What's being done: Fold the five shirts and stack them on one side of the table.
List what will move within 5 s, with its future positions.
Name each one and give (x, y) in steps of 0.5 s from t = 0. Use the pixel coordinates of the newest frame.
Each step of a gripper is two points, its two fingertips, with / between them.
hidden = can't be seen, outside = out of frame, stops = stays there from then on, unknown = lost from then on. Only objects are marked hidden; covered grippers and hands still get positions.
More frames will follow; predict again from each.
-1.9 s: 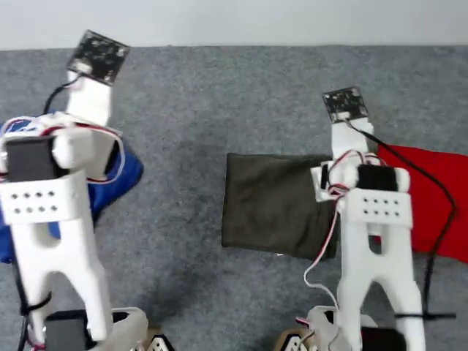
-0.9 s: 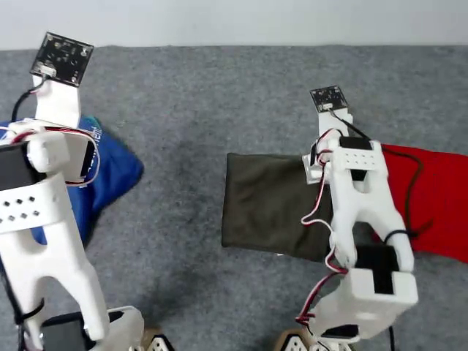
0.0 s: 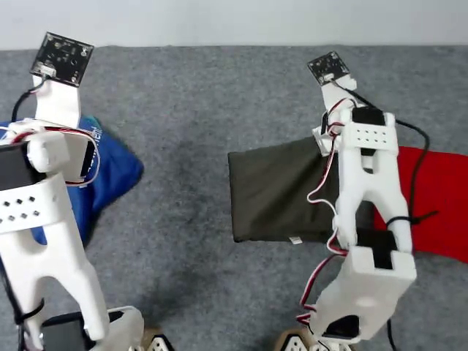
left gripper: (64, 170)/(73, 172) (67, 173)/(76, 175) (69, 175)/(78, 178) (69, 175)/(78, 178) (69, 175)/(78, 178) (67, 177)/(76, 179) (64, 179)/(73, 181) (62, 187)/(71, 189) (61, 199)/(69, 201) (60, 201)/(69, 203) (63, 203)/(72, 205)
right gripper: (329, 148)/(337, 146) (322, 161)/(332, 159) (316, 174)/(328, 172) (323, 170)/(333, 168) (329, 167)/(339, 165) (312, 168)/(321, 165) (279, 172)/(288, 168) (258, 171)/(267, 168) (266, 166)/(277, 163) (303, 190)/(323, 189) (309, 197)/(330, 197)

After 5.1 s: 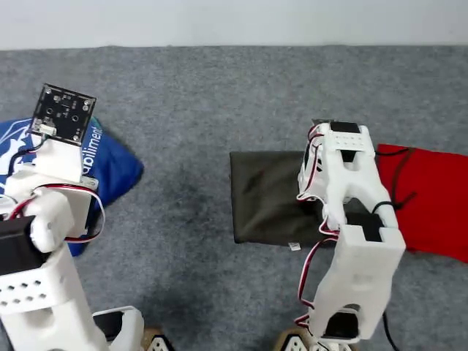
olive green shirt: (290, 198) (296, 194) (307, 173) (306, 172) (306, 172) (305, 171) (307, 167) (317, 169) (361, 174) (404, 179) (429, 185)
right gripper: (309, 197)/(329, 197) (322, 192)/(331, 189) (322, 154)/(330, 147) (314, 157)/(325, 156) (306, 160)/(321, 165) (298, 162)/(315, 172) (305, 161)/(312, 164) (318, 163)/(326, 164) (367, 164)/(375, 164) (416, 166)/(423, 165) (447, 170)/(454, 168)

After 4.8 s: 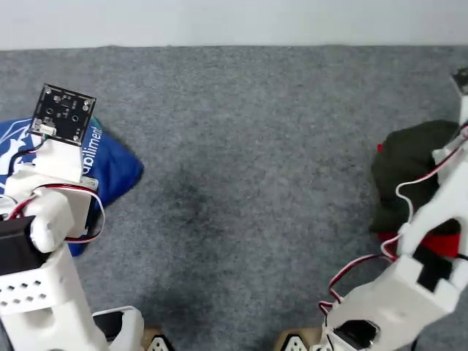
olive green shirt: (430, 182) (429, 189) (428, 195) stops
left gripper: (64, 203)/(73, 205) (64, 203)/(73, 205) (64, 203)/(73, 205) (64, 203)/(73, 205) (64, 203)/(73, 205) (64, 203)/(73, 205) (64, 203)/(73, 205) (47, 223)/(66, 224) (38, 231)/(65, 231) (47, 227)/(74, 228) (53, 228)/(79, 229)
right gripper: (445, 167)/(453, 165) (449, 174)/(457, 173) (452, 179)/(461, 178) (455, 177)/(467, 175) (448, 168)/(461, 167) (386, 165)/(397, 165) (387, 157)/(398, 156) (376, 192)/(386, 191) (369, 218)/(378, 217) (369, 228)/(377, 226) (368, 233)/(377, 232)

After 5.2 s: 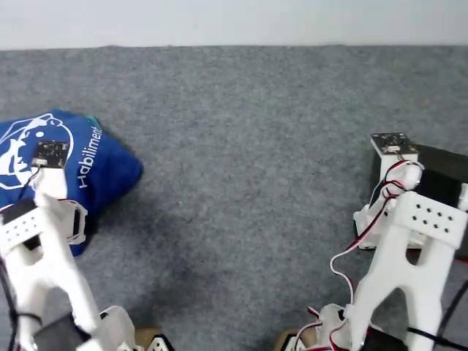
blue printed shirt: (56, 183) (56, 183) (60, 180) (73, 180) (56, 186) (53, 195) (49, 204) (47, 209) (45, 214) (42, 218) (44, 221)
white printed shirt: hidden hidden hidden (40, 214) hidden hidden (62, 206) (62, 206) (62, 206) (62, 206) (69, 183)
left gripper: (48, 227)/(76, 227) (64, 224)/(73, 224) (78, 212)/(86, 213) (127, 208)/(135, 210) (42, 208)/(50, 207) (32, 211)/(46, 210) (22, 214)/(42, 214) (31, 211)/(50, 211) (52, 203)/(67, 204) (73, 196)/(83, 197) (60, 167)/(70, 168)

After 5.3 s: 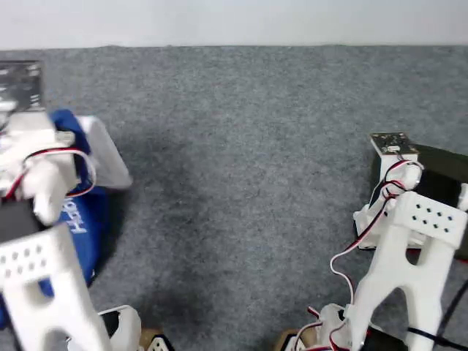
blue printed shirt: (45, 223) (40, 218) (35, 213) (32, 230) (32, 236) (32, 236) (32, 238) (32, 238) (42, 234) (53, 229) (62, 223)
white printed shirt: (73, 170) (56, 156) (40, 142) (32, 174) (31, 183) (31, 183) (31, 183) (22, 165) (44, 150) (79, 145) (140, 175)
teal shirt: hidden hidden (70, 171) (70, 171) (70, 171) (70, 171) (70, 171) (70, 171) (77, 169) (85, 167) (96, 165)
left gripper: (53, 150)/(61, 151) (29, 144)/(36, 146) (5, 139)/(11, 140) outside outside (12, 152)/(38, 154) (32, 155)/(45, 158) (10, 126)/(19, 129) (31, 95)/(39, 97) (64, 79)/(74, 81) (109, 124)/(124, 130)
right gripper: (367, 234)/(376, 233) (361, 245)/(370, 244) (356, 255)/(365, 255) (355, 257)/(363, 257) (355, 257)/(363, 257) (355, 257)/(363, 257) (355, 257)/(363, 257) (355, 257)/(363, 257) (355, 257)/(363, 257) (352, 256)/(360, 255) (337, 249)/(345, 247)

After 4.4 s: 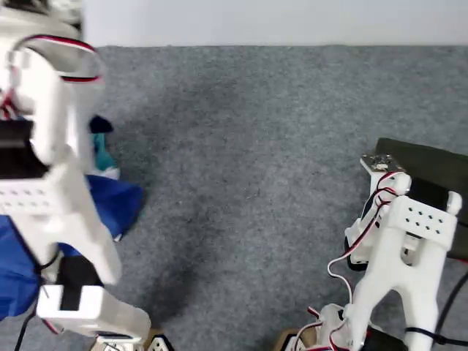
blue printed shirt: (51, 230) (60, 224) (69, 218) stops
white printed shirt: (67, 139) (128, 169) (189, 199) (188, 199) (184, 197) (184, 197) (184, 197) (184, 197) (187, 192) (209, 177) (252, 162)
teal shirt: (83, 167) (94, 166) (104, 165) (106, 165) (116, 165) stops
left gripper: (56, 69)/(64, 72) (100, 115)/(114, 120) (145, 161)/(164, 168) (135, 165)/(155, 174) (96, 177)/(106, 179) (98, 181)/(105, 183) (98, 181)/(105, 182) (98, 181)/(105, 182) (98, 180)/(106, 182) (105, 178)/(113, 179) (122, 172)/(129, 175)
right gripper: (355, 257)/(363, 257) (340, 250)/(348, 249) (325, 243)/(333, 241) (304, 243)/(313, 239) (259, 248)/(270, 241) (215, 247)/(233, 235) (211, 255)/(226, 245) (209, 255)/(220, 247) (229, 219)/(236, 214) (281, 160)/(288, 155) (339, 121)/(347, 115)

